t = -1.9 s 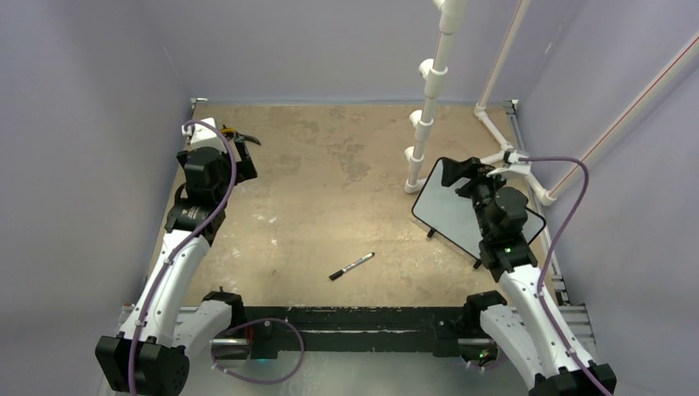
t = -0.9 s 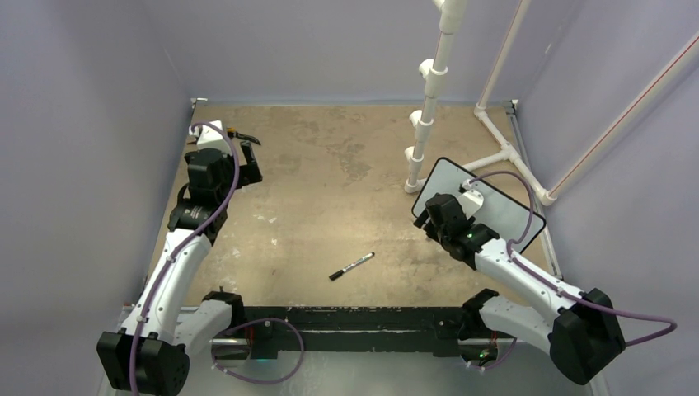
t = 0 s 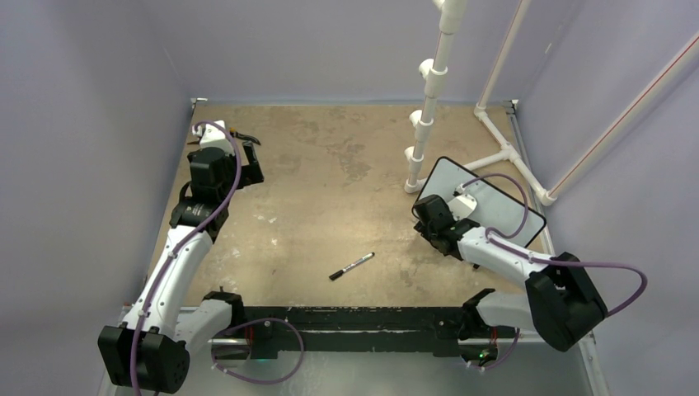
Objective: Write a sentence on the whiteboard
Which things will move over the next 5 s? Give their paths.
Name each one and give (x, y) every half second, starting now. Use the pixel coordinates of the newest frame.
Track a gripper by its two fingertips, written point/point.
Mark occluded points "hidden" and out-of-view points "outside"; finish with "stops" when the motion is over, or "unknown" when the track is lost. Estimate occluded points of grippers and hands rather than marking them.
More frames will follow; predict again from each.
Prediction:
black-framed whiteboard: (478, 214) (479, 212) (474, 215) (459, 219) (429, 220) (400, 215) (370, 208) (343, 200) (330, 194) stops
white marker pen: (353, 265) (353, 265) (353, 265) (353, 265) (352, 265) (342, 266) (333, 269) (331, 273) stops
black marker cap: (336, 275) (336, 275) (336, 275) (336, 275) (335, 275) (327, 277) (319, 282) (320, 288) stops
robot's left gripper: (222, 168)/(257, 162) (222, 168)/(257, 163) (222, 168)/(257, 163) (222, 168)/(257, 162) (222, 167)/(257, 162) (222, 167)/(257, 162) (222, 169)/(257, 163) (221, 169)/(256, 163) (217, 167)/(253, 162) (234, 153)/(269, 156) (321, 192)/(344, 209)
robot's right gripper: (423, 224)/(435, 232) (428, 227)/(433, 231) (429, 231)/(432, 234) (412, 243)/(415, 244) (387, 251)/(391, 251) (364, 250)/(368, 249) (342, 246)/(345, 245) (323, 242)/(327, 240) (317, 236)/(322, 234) (319, 234)/(340, 221) (365, 205)/(388, 199)

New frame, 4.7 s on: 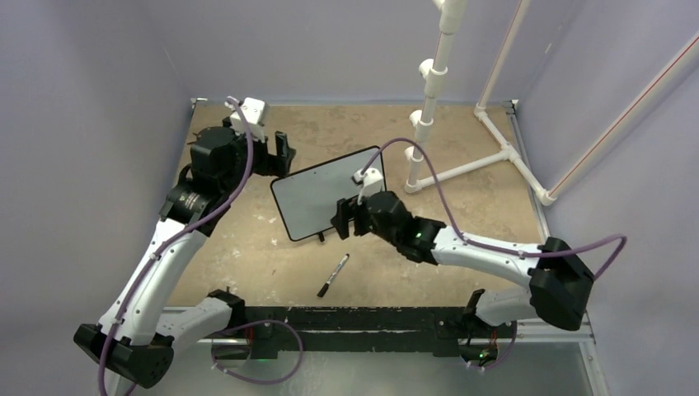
white marker pen: (334, 275) (334, 275) (334, 275) hidden hidden (354, 275) (364, 274) (366, 273) (367, 271) (370, 265) (374, 251)
black marker cap: (323, 290) (323, 290) hidden hidden hidden (341, 284) (345, 287) (346, 288) (349, 286) (351, 280) (354, 267)
robot's left gripper: (265, 140)/(295, 151) (334, 247)/(352, 264) (319, 281)/(333, 289) (322, 286)/(329, 290) (327, 287)/(328, 288) (345, 285)/(346, 286) (348, 286)/(349, 287) (349, 288)/(350, 289) (347, 284)/(355, 296) (356, 289)/(357, 292) (360, 258)/(361, 261)
robot's right gripper: (332, 220)/(355, 209) (377, 201)/(400, 198) (381, 200)/(404, 199) (381, 203)/(404, 201) (370, 216)/(390, 209) (357, 262)/(362, 252) (355, 280)/(357, 275) (354, 277)/(354, 276) (355, 277)/(355, 276) (358, 271)/(358, 270) (364, 239)/(364, 237)

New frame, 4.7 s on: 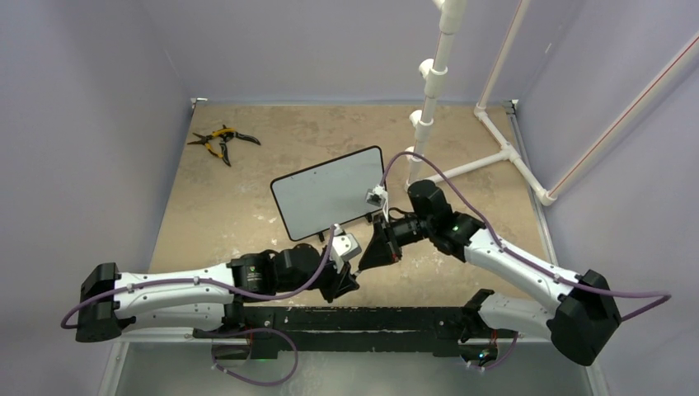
white marker pen: (370, 264) (376, 245) (382, 221) (393, 202) (401, 199) (406, 198) (408, 196) (411, 193) (407, 189) (369, 191) (330, 193)
black marker cap: (352, 278) (355, 262) (357, 249) hidden hidden hidden hidden (340, 269) stops
robot's left gripper: (357, 283)/(359, 285) (362, 254)/(363, 257) (356, 260)/(358, 264) (350, 267)/(351, 270) (346, 264)/(349, 266) (343, 263)/(345, 265) (336, 260)/(351, 267) (344, 200)/(364, 209) (298, 138)/(319, 143) (253, 165)/(274, 166) (259, 168)/(274, 170)
robot's right gripper: (359, 264)/(359, 263) (367, 235)/(367, 233) (378, 214)/(378, 213) (384, 195)/(385, 193) (395, 193)/(396, 192) (399, 192)/(400, 190) (401, 193)/(403, 191) (406, 188)/(407, 187) (401, 184)/(402, 183) (357, 195)/(359, 193) (309, 197)/(311, 195)

